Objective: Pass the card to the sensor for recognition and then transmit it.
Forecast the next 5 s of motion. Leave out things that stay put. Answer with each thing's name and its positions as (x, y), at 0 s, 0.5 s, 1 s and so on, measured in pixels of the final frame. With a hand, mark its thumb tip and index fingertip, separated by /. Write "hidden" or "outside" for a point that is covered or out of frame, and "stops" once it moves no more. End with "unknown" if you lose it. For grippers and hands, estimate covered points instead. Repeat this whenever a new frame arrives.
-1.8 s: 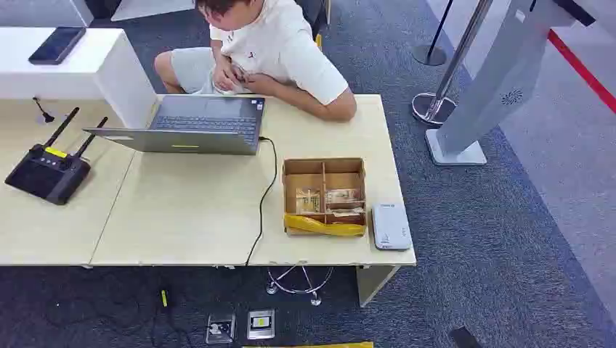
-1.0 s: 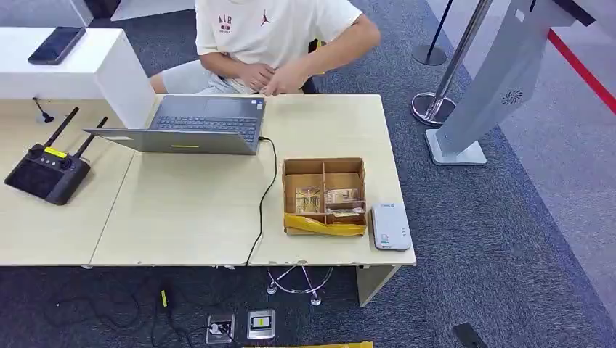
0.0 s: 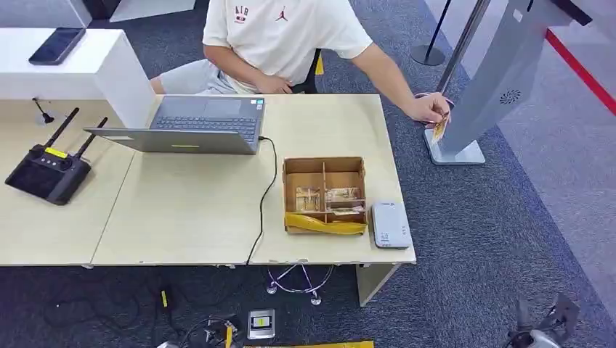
gold picture card: (440, 128) (443, 129) (441, 123) (425, 97) (415, 98) (405, 100) (405, 106) (415, 122) (435, 163) (438, 192) (423, 205)
human hand on the right: (441, 119)/(448, 118) (441, 119)/(448, 118) (437, 113)/(442, 111) (415, 89)/(419, 83) (401, 92)/(406, 87) (388, 95)/(394, 92) (364, 113)/(371, 115) (336, 140)/(344, 146) (331, 150)/(337, 155) stops
five-fingered robot hand: (521, 304)/(557, 301) outside outside (550, 81)/(567, 57) (491, 92)/(498, 66) (432, 103)/(428, 74) (411, 111)/(407, 89) (418, 126)/(419, 114) (435, 169)/(437, 157) (438, 197)/(440, 184) (423, 210)/(424, 197)

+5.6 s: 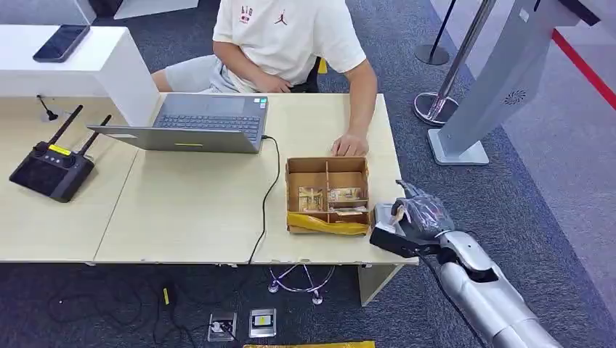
gold picture card: (398, 215) (395, 219) (396, 219) (398, 211) (417, 118) (386, 82) (357, 87) (326, 121) (306, 142) stops
human hand on the right: (333, 151)/(339, 156) (333, 152)/(339, 156) (333, 152)/(339, 156) (333, 152)/(339, 156) (344, 146)/(355, 156) (372, 92)/(382, 88) (346, 95)/(357, 94) (316, 125)/(322, 132) (297, 145)/(300, 155) stops
five-fingered robot hand: (398, 221)/(396, 209) (394, 223)/(390, 211) (395, 223)/(390, 211) (397, 216)/(392, 204) (414, 122)/(412, 107) (388, 91)/(380, 72) (364, 102)/(356, 70) (396, 125)/(389, 89) (433, 151)/(429, 115) (459, 179)/(458, 148) (446, 196)/(440, 166)

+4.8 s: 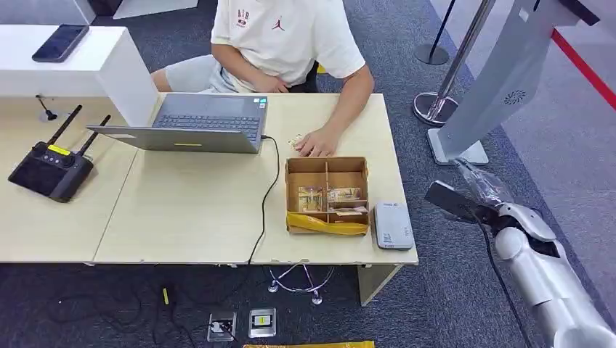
gold picture card: (349, 211) (349, 211) (349, 211) (349, 211) (349, 211) (349, 211) (349, 211) (345, 210) (348, 198) (361, 132) (361, 79)
human hand on the right: (295, 147)/(300, 156) (295, 147)/(300, 156) (295, 145)/(300, 155) (295, 143)/(300, 155) (295, 142)/(300, 155) (295, 142)/(300, 155) (295, 142)/(300, 155) (295, 142)/(300, 156) (296, 141)/(299, 157) (321, 118)/(323, 140) (343, 93)/(348, 112)
five-fingered robot hand: (456, 191)/(453, 162) (431, 203)/(420, 172) (402, 207)/(392, 173) (373, 212)/(365, 175) (354, 209)/(341, 169) (350, 211)/(337, 174) (349, 214)/(338, 178) (347, 214)/(340, 194) (349, 203)/(346, 192) (362, 139)/(359, 124) (363, 87)/(360, 68)

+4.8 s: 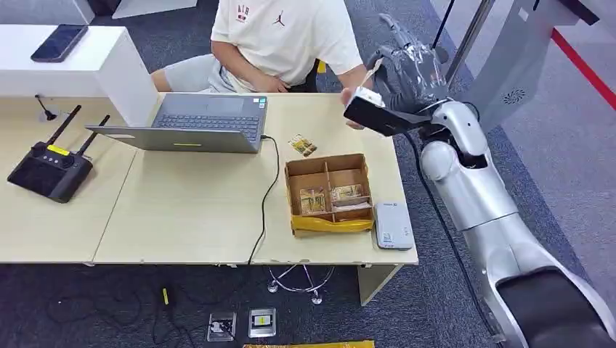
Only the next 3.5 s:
gold picture card: (371, 74) (346, 87) hidden (382, 160) (349, 208) stops
human hand on the right: (345, 96)/(347, 123) (340, 89)/(349, 96) (352, 106)/(359, 114) (378, 159)/(384, 165) (352, 211)/(366, 215) (349, 216)/(364, 218) (313, 183)/(325, 188) (308, 165)/(314, 178)
five-fingered robot hand: (372, 83)/(370, 64) (349, 92)/(345, 74) (347, 100)/(339, 59) (449, 90)/(467, 38) (587, 200)/(608, 181) outside outside outside

